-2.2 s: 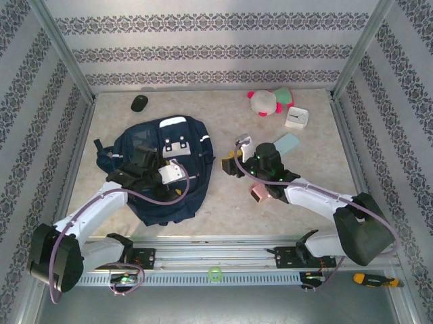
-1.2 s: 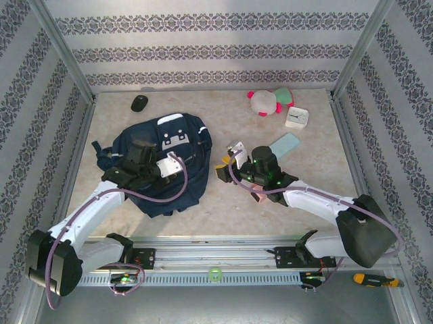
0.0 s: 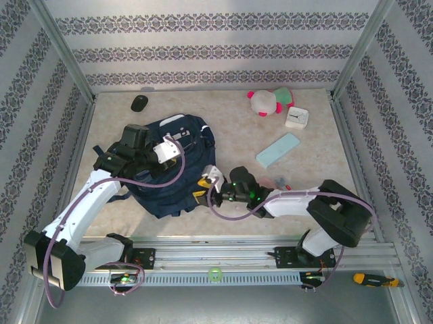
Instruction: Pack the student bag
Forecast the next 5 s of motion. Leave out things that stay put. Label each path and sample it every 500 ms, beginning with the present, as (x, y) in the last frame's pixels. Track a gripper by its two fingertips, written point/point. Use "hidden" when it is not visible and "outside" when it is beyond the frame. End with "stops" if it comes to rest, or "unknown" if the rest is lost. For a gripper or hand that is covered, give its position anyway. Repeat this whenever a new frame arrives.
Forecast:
navy blue backpack: (166, 164) (168, 176) (167, 178) (167, 180) (167, 181) (167, 180) (167, 179) (166, 178) (166, 178) (166, 175) (167, 167)
robot's left gripper: (174, 158)/(174, 158) (173, 175)/(173, 175) (170, 182)/(170, 182) (170, 185)/(170, 185) (170, 185)/(170, 186) (170, 183)/(170, 184) (169, 182)/(169, 183) (169, 181)/(169, 182) (169, 181)/(170, 182) (171, 177)/(171, 178) (173, 170)/(173, 170)
robot's right gripper: (194, 193)/(199, 184) (215, 169)/(221, 158) (215, 162)/(216, 150) (211, 170)/(210, 160) (210, 174)/(210, 169) (209, 169)/(209, 169) (212, 167)/(212, 167) (208, 167)/(209, 165) (205, 165)/(205, 162) (208, 170)/(208, 170) (206, 175)/(206, 174)

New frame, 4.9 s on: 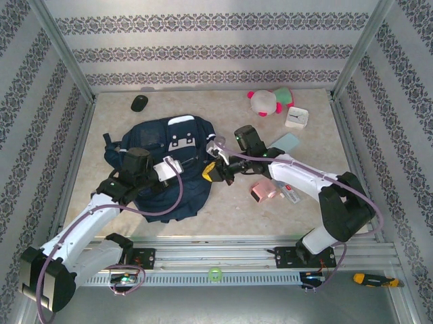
navy blue backpack: (167, 166) (168, 170) (168, 170) (168, 170) (168, 170) (169, 168) (169, 167) (169, 166) (171, 163) (173, 160) (175, 159)
robot's left gripper: (173, 170)/(173, 171) (173, 175)/(173, 175) (174, 176)/(174, 177) (174, 176)/(174, 177) (173, 176)/(174, 176) (173, 172)/(173, 173) (173, 169)/(173, 169) (173, 168)/(174, 169) (177, 163)/(178, 164) (186, 161)/(186, 161) (189, 156)/(189, 156)
robot's right gripper: (204, 175)/(204, 175) (214, 172)/(217, 165) (209, 173)/(209, 165) (207, 174)/(207, 169) (208, 171)/(208, 171) (208, 172)/(208, 172) (202, 174)/(203, 174) (200, 172)/(200, 171) (204, 170)/(204, 170) (198, 177)/(198, 177) (190, 176)/(192, 176)

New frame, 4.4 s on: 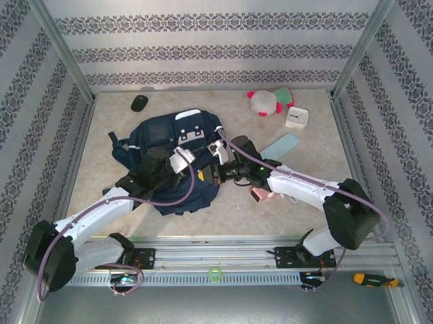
navy blue backpack: (173, 161) (175, 159) (176, 157) (177, 159) (179, 160) (179, 160) (179, 159) (179, 158) (182, 157) (190, 156) (193, 156)
robot's left gripper: (185, 161)/(185, 162) (188, 157)/(189, 157) (189, 157)/(189, 158) (191, 163)/(192, 163) (179, 155)/(186, 161) (175, 182)/(182, 182) (183, 186)/(190, 187) (186, 183)/(186, 183) (174, 182)/(174, 182) (169, 188)/(169, 188) (175, 188)/(175, 188)
robot's right gripper: (199, 176)/(199, 176) (190, 176)/(190, 176) (200, 167)/(208, 168) (204, 155)/(211, 160) (203, 153)/(203, 153) (200, 152)/(200, 152) (198, 152)/(199, 152) (198, 151)/(199, 151) (205, 149)/(205, 149) (216, 143)/(220, 148) (221, 158)/(232, 153)

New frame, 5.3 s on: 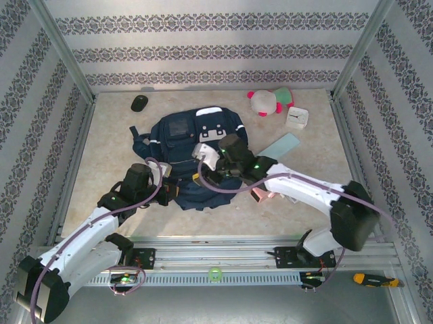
navy blue backpack: (194, 157) (197, 158) (201, 162) (200, 165) (193, 154) (191, 151) stops
robot's left gripper: (177, 189)/(177, 189) (173, 185)/(173, 185) (156, 168)/(156, 168) (140, 160)/(143, 159) (133, 148)/(144, 146) (149, 146)/(160, 152) (176, 150)/(183, 164) (186, 149)/(192, 167) (181, 142)/(187, 165) (163, 147)/(165, 171) (170, 152)/(169, 175)
robot's right gripper: (195, 176)/(201, 162) (191, 173)/(191, 173) (202, 168)/(202, 168) (205, 167)/(205, 167) (182, 161)/(182, 161) (188, 156)/(193, 143) (241, 146)/(252, 146) (256, 156)/(269, 157) (253, 159)/(266, 160) (237, 162)/(249, 160) (234, 161)/(247, 159)

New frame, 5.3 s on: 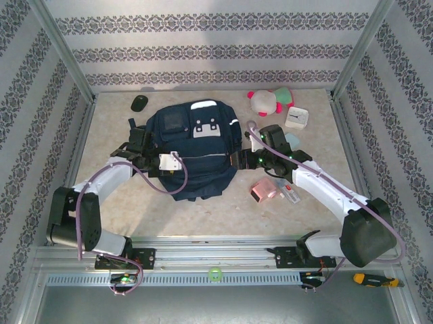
navy blue backpack: (192, 148) (193, 154) (192, 155) (192, 156) (191, 157) (188, 161) stops
light blue pencil case: (278, 150) (278, 150) (278, 150) (278, 150) (278, 150) (278, 150) (278, 150) (277, 149) (271, 144) (263, 138) (258, 130)
robot's left gripper: (173, 160)/(173, 169) (173, 150)/(173, 150) (174, 151)/(174, 152) (185, 144)/(192, 166) (194, 142)/(195, 144) (181, 132)/(183, 134) stops
robot's right gripper: (232, 159)/(245, 156) (220, 158)/(231, 148) (205, 153)/(209, 143) (203, 149)/(203, 149) (202, 150)/(205, 144) (240, 133)/(253, 135) (278, 158)/(297, 169) (268, 145)/(286, 156) (261, 138)/(278, 147) (259, 145)/(275, 150) (263, 145)/(275, 149)

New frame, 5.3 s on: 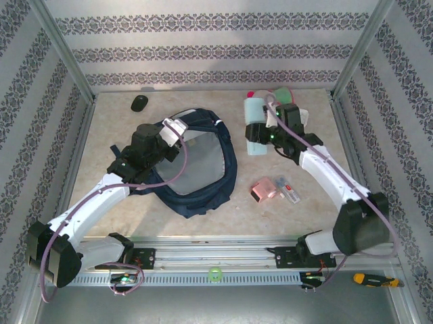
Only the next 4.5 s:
light blue pencil case: (256, 126) (229, 149) (204, 164) (188, 153) (187, 153) (185, 153) (182, 152) (180, 150) stops
robot's right gripper: (248, 130)/(260, 131) (231, 175)/(234, 159) (212, 169)/(207, 155) (191, 156)/(186, 144) (192, 160)/(188, 142) (190, 160)/(199, 150) (186, 159)/(194, 165) (182, 159)/(187, 166) (173, 150)/(175, 154) (190, 156)/(196, 162)

